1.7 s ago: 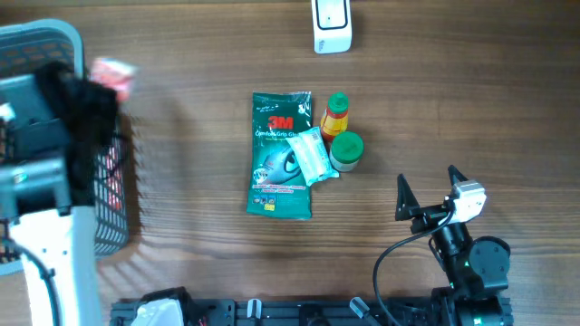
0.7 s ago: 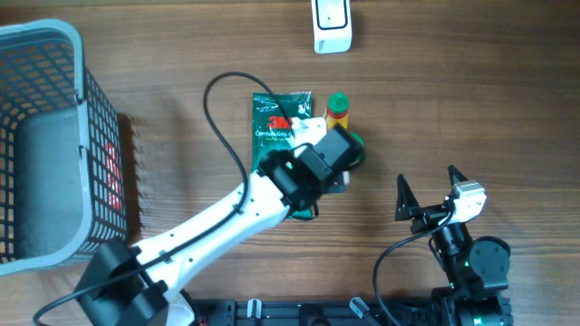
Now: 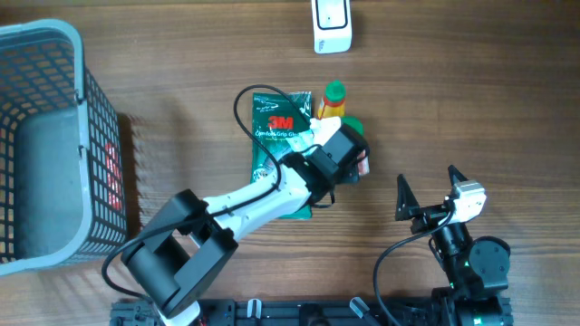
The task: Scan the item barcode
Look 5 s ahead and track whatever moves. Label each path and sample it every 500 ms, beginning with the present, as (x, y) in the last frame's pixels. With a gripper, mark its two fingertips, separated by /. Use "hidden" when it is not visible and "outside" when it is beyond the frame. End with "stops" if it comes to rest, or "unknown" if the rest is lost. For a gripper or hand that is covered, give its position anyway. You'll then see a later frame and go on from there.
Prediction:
red stick sachet: (111, 177) (111, 177) (111, 177) (111, 177) (111, 177) (111, 177) (111, 177) (109, 177) (96, 189) (90, 199) (90, 201)
jar with green lid: (347, 136) (347, 128) (346, 121) stops
red sauce bottle with green cap: (332, 106) (329, 99) (327, 94) stops
robot's left gripper: (343, 160)/(344, 160) (339, 153)/(354, 151) (322, 124)/(350, 124) (135, 87)/(179, 53) outside (46, 173)/(27, 136) (98, 164)/(83, 121) (113, 171)/(99, 132) (84, 193)/(69, 153) (29, 181)/(29, 134) (39, 170)/(74, 136)

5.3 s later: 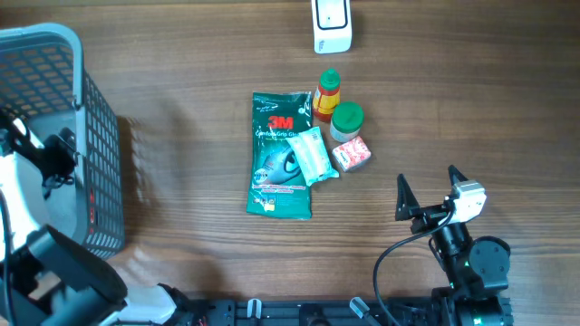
red stick sachet: (90, 201) (90, 201) (94, 198) (74, 180) (66, 93) (239, 90) (334, 116) (372, 138) (379, 139) (385, 139) (385, 139)
robot's left gripper: (49, 184)/(84, 152) (74, 202)/(106, 172) (93, 199)/(93, 199) (47, 171)/(47, 171) (42, 67)/(42, 67) (265, 86)/(265, 86) (355, 110)/(355, 110) (377, 131)/(378, 132) (382, 127)/(388, 131) (365, 85)/(393, 104) (254, 33)/(311, 57)

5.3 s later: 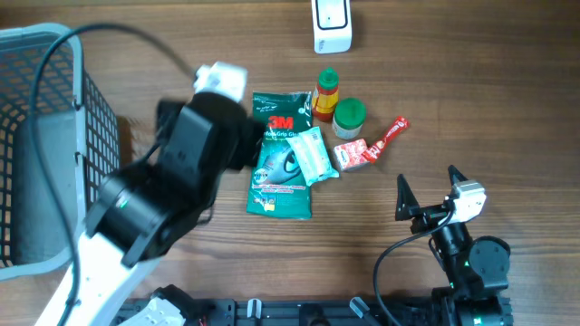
red stick sachet: (385, 139) (385, 139) (385, 139) (385, 139) (385, 139) (385, 139) (385, 139) (385, 139) (384, 139) (394, 124) (368, 146)
robot's left gripper: (186, 106)/(246, 120) (163, 185)/(225, 185) stops
robot's right gripper: (400, 176)/(447, 167) (400, 176)/(447, 167) (400, 176)/(447, 167) (400, 176)/(447, 167) (400, 176)/(447, 167) (408, 170)/(427, 176) (418, 158)/(424, 181) (382, 138)/(390, 167) (377, 142)/(379, 150) (385, 128)/(385, 128) (365, 147)/(365, 147)

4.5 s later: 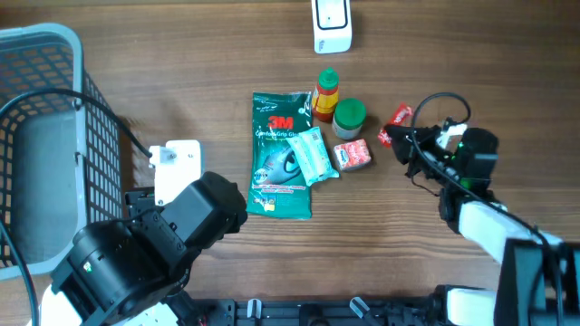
red stick sachet: (394, 124) (368, 146) (347, 159) (342, 173) (343, 172) (358, 148) (396, 108) (424, 42) (386, 4) (333, 2) (356, 7)
robot's right gripper: (385, 128)/(385, 128) (365, 147)/(365, 147) (349, 157)/(349, 158) (340, 175)/(340, 176) (341, 178)/(341, 178) (359, 156)/(359, 156) (391, 112)/(391, 112) (410, 43)/(410, 44) outside outside outside

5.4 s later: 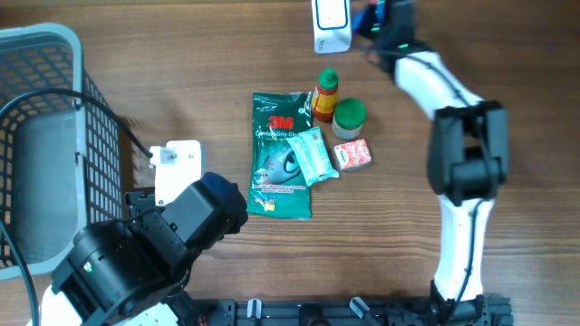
red stick sachet: (373, 11) (547, 87) (572, 158) (576, 172) stops
robot's right gripper: (374, 12)/(374, 12) (565, 83)/(565, 84) outside (528, 64)/(541, 106) (374, 60)/(408, 82) (342, 91)/(382, 91) (319, 109)/(357, 96) (323, 109)/(363, 98) (326, 104)/(368, 94) (326, 113)/(366, 103) (331, 116)/(359, 111)

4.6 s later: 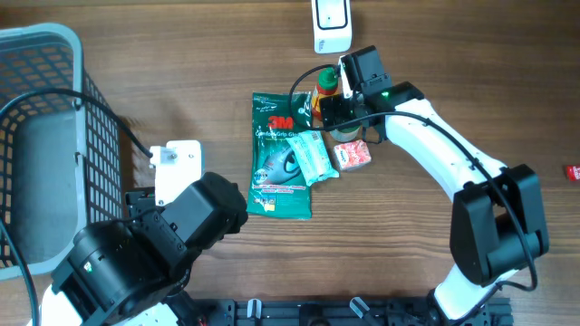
jar with green lid: (346, 122) (345, 122) (347, 127) (399, 116) (397, 121) (398, 121) (397, 121) (395, 121) (392, 122) stops
robot's right gripper: (326, 113)/(365, 104) (332, 116)/(358, 111) (337, 117)/(364, 113) (388, 102)/(419, 103) (385, 109)/(419, 114) (372, 74)/(409, 95) (387, 87)/(403, 123) (398, 90)/(405, 131) (395, 103)/(402, 129) (373, 120)/(408, 130) (386, 107)/(429, 119)

